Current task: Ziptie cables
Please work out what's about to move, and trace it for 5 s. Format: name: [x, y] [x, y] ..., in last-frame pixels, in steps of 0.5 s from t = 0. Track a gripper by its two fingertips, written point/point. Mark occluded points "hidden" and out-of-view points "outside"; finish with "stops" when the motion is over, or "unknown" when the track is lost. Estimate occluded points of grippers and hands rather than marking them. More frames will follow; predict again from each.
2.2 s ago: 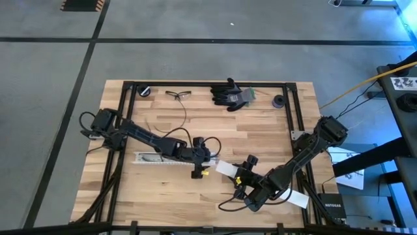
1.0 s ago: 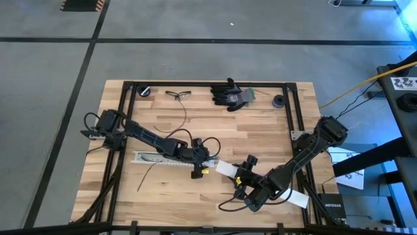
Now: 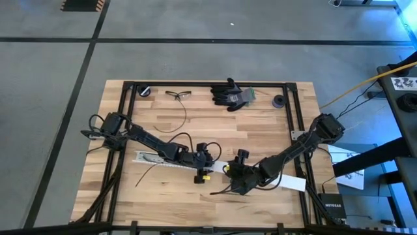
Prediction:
white duct cover: [260, 176] [255, 174] [250, 172] [246, 170] [245, 170] stops
robot's left gripper: [213, 161]/[212, 171] [213, 162]/[212, 172] [213, 163]/[212, 173] [213, 163]/[212, 173] [213, 162]/[211, 173] [201, 159]/[199, 171] [204, 162]/[203, 171] stops
robot's right gripper: [226, 173]/[228, 164] [226, 173]/[227, 164] [223, 172]/[224, 163] [220, 171]/[221, 162] [218, 171]/[219, 162] [219, 171]/[220, 162] [218, 172]/[220, 162] [215, 172]/[216, 163] [218, 173]/[219, 164] [217, 174]/[218, 164] [216, 170]/[217, 161]

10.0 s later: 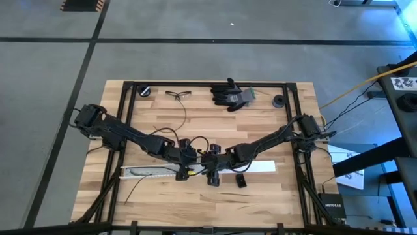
white duct cover: [232, 167] [232, 167] [232, 167] [230, 168] [226, 171] [225, 171] [226, 171] [226, 171] [225, 173] stops
robot's left gripper: [195, 157]/[194, 169] [185, 162]/[185, 174] [189, 163]/[189, 175] [190, 166]/[190, 174] [191, 166]/[190, 175] [192, 166]/[191, 178] [181, 165]/[181, 177] [181, 168]/[181, 176] [184, 169]/[184, 178] stops
robot's right gripper: [203, 172]/[204, 163] [204, 173]/[204, 164] [204, 173]/[205, 164] [202, 173]/[203, 164] [196, 175]/[197, 166] [195, 175]/[196, 166] [196, 175]/[197, 166] [196, 175]/[197, 166] [192, 175]/[193, 166] stops

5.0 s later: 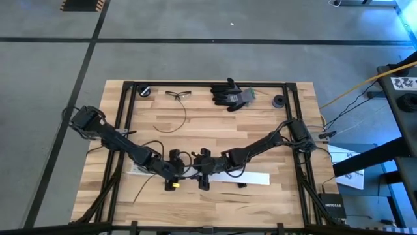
slotted gray cable duct: [169, 170] [166, 170] [167, 170] [167, 171] [167, 171] [168, 172] [169, 172] [169, 172] [170, 172] [173, 174] [181, 176]
thin black zip tie: [149, 178] [146, 176] [146, 177] [146, 178] [146, 178] [147, 178] [148, 179] [149, 179] [150, 179] [152, 180] [158, 183]
robot's left gripper: [186, 169]/[185, 178] [183, 167]/[182, 176] [178, 164]/[176, 177] [173, 167]/[171, 180] [176, 168]/[175, 177] [176, 169]/[175, 178] [177, 168]/[176, 177] [177, 168]/[177, 177] [178, 168]/[177, 177] [181, 170]/[180, 179] [188, 172]/[188, 181]
robot's right gripper: [192, 176]/[192, 167] [191, 176]/[192, 167] [192, 176]/[192, 167] [191, 177]/[192, 168] [189, 177]/[190, 169] [188, 177]/[189, 170] [200, 176]/[201, 163] [196, 178]/[197, 165] [194, 177]/[195, 167] [190, 179]/[191, 170] [187, 180]/[188, 171]

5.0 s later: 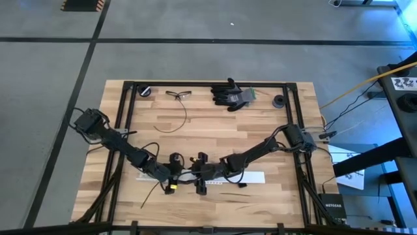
slotted gray cable duct: [180, 176] [181, 176] [182, 175] [186, 175] [191, 174] stops
thin black zip tie: [158, 183] [159, 183] [160, 183] [155, 181] [149, 180] [145, 180] [146, 181] [151, 181] stops
robot's left gripper: [188, 172]/[187, 181] [189, 172]/[189, 181] [188, 170]/[186, 182] [168, 166]/[168, 179] [170, 164]/[170, 176] [172, 167]/[171, 176] [173, 165]/[172, 176] [178, 167]/[176, 178] stops

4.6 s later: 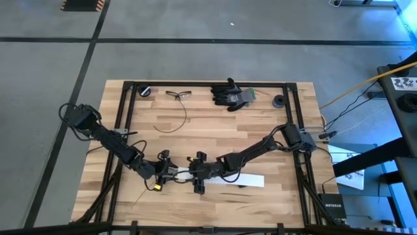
robot's left gripper: [180, 169]/[179, 178] [180, 168]/[179, 177] [182, 166]/[181, 178] [175, 162]/[174, 175] [171, 163]/[169, 175] [172, 165]/[171, 174] [173, 166]/[171, 175] [174, 167]/[172, 175] [177, 169]/[176, 178] [179, 170]/[177, 182] [169, 169]/[168, 181]

